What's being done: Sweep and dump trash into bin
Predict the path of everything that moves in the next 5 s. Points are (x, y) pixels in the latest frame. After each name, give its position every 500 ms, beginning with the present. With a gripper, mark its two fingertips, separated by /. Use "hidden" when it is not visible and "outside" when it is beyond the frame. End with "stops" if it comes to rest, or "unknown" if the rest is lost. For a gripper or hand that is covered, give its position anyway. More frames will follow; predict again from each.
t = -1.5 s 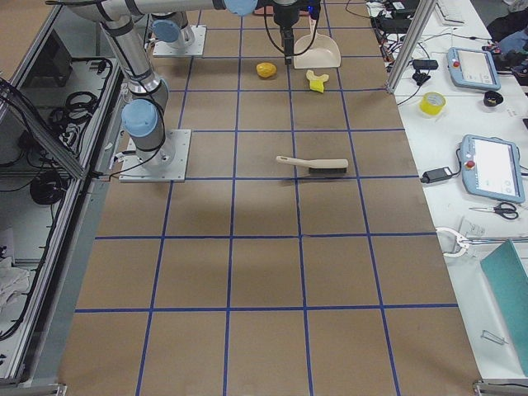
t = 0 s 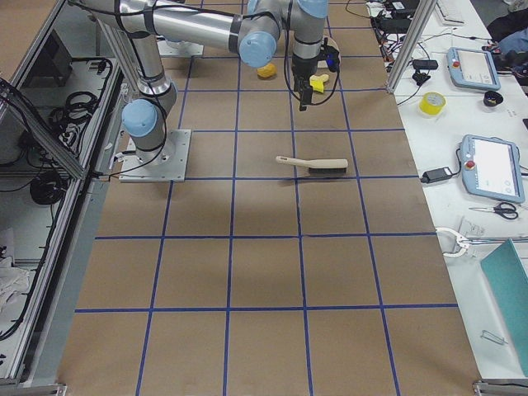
beige hand brush with black bristles: (318, 165) (318, 165) (318, 165) (318, 165) (318, 165) (318, 165) (317, 165) (317, 162) (319, 149) (318, 135) (314, 117)
robot's left gripper: (315, 8)/(299, 13) (324, 20)/(309, 22) (324, 22)/(311, 24) (318, 23)/(308, 25) (316, 22)/(306, 23) (316, 25)/(305, 26) (315, 28)/(304, 29) (315, 31)/(305, 32) (316, 34)/(305, 35) (317, 37)/(307, 37) (312, 39)/(311, 39)
robot's right gripper: (299, 98)/(304, 116) (302, 124)/(306, 142) (303, 143)/(307, 162) (295, 150)/(297, 167) (292, 153)/(295, 169) (292, 157)/(293, 168) (291, 162)/(292, 168) (291, 164)/(292, 169) (294, 153)/(295, 158) (293, 128)/(293, 132) (288, 107)/(288, 111)

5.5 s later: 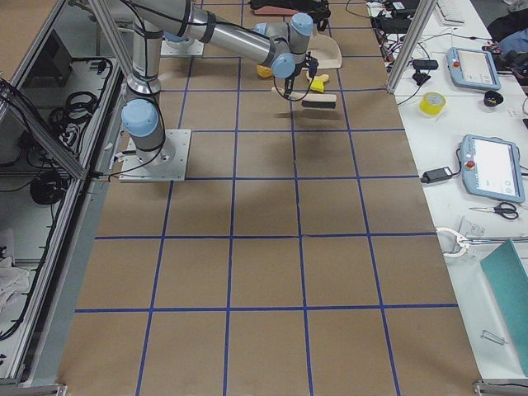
beige hand brush with black bristles: (310, 99) (310, 92) (308, 82) (307, 70) (305, 58) (303, 55) (302, 60) (288, 67) (275, 70) (267, 69) (266, 65)
beige dustpan: (318, 50) (318, 50) (318, 50) (318, 50) (318, 50) (316, 50) (313, 49) (308, 48) (300, 48) (293, 48) (288, 49)
yellow sponge piece: (317, 86) (316, 83) hidden hidden hidden hidden (315, 56) (310, 56) (302, 57) (294, 57) (292, 57)
pale yellow curved scrap: (318, 78) (318, 77) hidden hidden hidden hidden (302, 51) (298, 51) (290, 51) (283, 52) (280, 52)
robot's left gripper: (312, 39)/(311, 39) (312, 39)/(311, 39) (312, 39)/(311, 39) (312, 39)/(311, 39) (313, 38)/(311, 38) (312, 36)/(311, 36) (308, 36)/(307, 35) (306, 37)/(304, 37) (297, 36)/(296, 36) (287, 38)/(286, 37) (284, 39)/(282, 39)
robot's right gripper: (286, 94)/(286, 98) (286, 86)/(286, 89) (285, 79)/(285, 83) (286, 65)/(285, 68) (283, 49)/(282, 53) (280, 41)/(278, 45) (279, 48)/(277, 51) (264, 55)/(262, 58) (248, 59)/(246, 63) (239, 60)/(238, 64) (234, 63)/(233, 67)

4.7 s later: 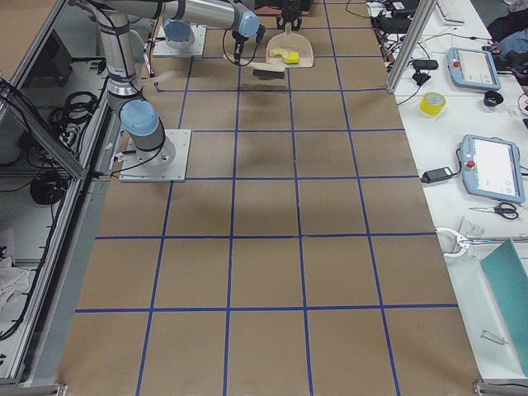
beige hand brush with black bristles: (264, 68) (267, 62) (271, 56) (277, 55) (285, 58) (293, 62) (306, 80) (322, 115) (331, 143) (332, 154) (330, 160)
beige dustpan: (290, 49) (287, 49) (285, 50) (285, 49) (286, 45) (288, 42) (290, 31) (292, 12) hidden hidden hidden
yellow sponge piece: (291, 58) (292, 57) (293, 56) (293, 54) (295, 50) (296, 47) (297, 34) (299, 11) hidden hidden hidden
pale yellow curved scrap: (280, 52) (280, 51) (280, 51) (281, 49) (283, 45) (284, 41) (285, 40) hidden hidden hidden hidden
orange-yellow round lump: hidden hidden hidden hidden hidden hidden (281, 34) (284, 11) hidden hidden hidden
robot's left gripper: (286, 39)/(284, 38) (282, 40)/(281, 39) (281, 39)/(280, 39) (282, 39)/(280, 39) (282, 37)/(281, 37) (284, 34)/(282, 34) (284, 27)/(283, 27) (286, 1)/(285, 1) outside outside outside
robot's right gripper: (237, 64)/(236, 67) (235, 62)/(234, 66) (243, 52)/(241, 55) (251, 40)/(249, 44) (250, 42)/(248, 46) (259, 50)/(258, 53) (284, 68)/(283, 72) (300, 106)/(300, 111) (303, 140)/(303, 145) (304, 151)/(304, 156) (302, 157)/(303, 163)

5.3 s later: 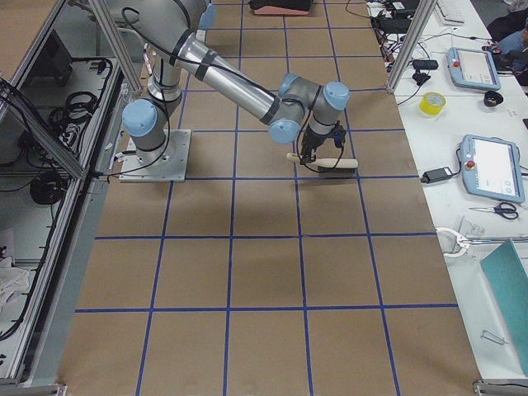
beige dustpan: hidden hidden hidden hidden hidden hidden hidden hidden (311, 5) (322, 21) (320, 37)
robot's left gripper: outside outside outside outside outside outside outside outside outside (317, 9)/(316, 9) (315, 25)/(314, 25)
robot's right gripper: (302, 159)/(302, 164) (301, 160)/(302, 165) (303, 153)/(305, 168) (308, 133)/(311, 150) (312, 117)/(315, 135) (312, 117)/(317, 134) (312, 117)/(317, 135) (311, 117)/(317, 135) (311, 110)/(318, 128) (302, 78)/(307, 92) (296, 66)/(301, 80)

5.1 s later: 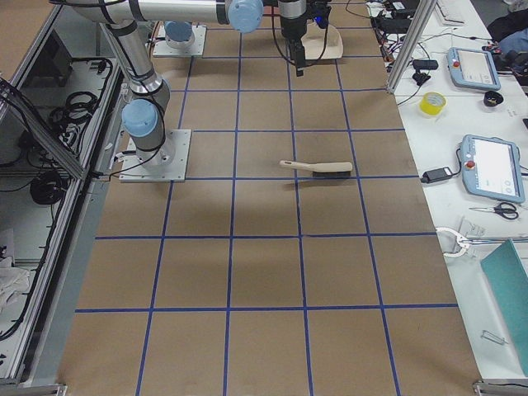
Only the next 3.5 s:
robot's left gripper: (315, 27)/(314, 27) (315, 31)/(314, 31) (314, 34)/(312, 34) (314, 36)/(312, 35) (319, 34)/(309, 34) (315, 22)/(303, 23) (301, 3)/(290, 7) outside
robot's right gripper: (295, 63)/(300, 77) (291, 51)/(296, 68) (285, 56)/(288, 73) (285, 59)/(288, 75) stops

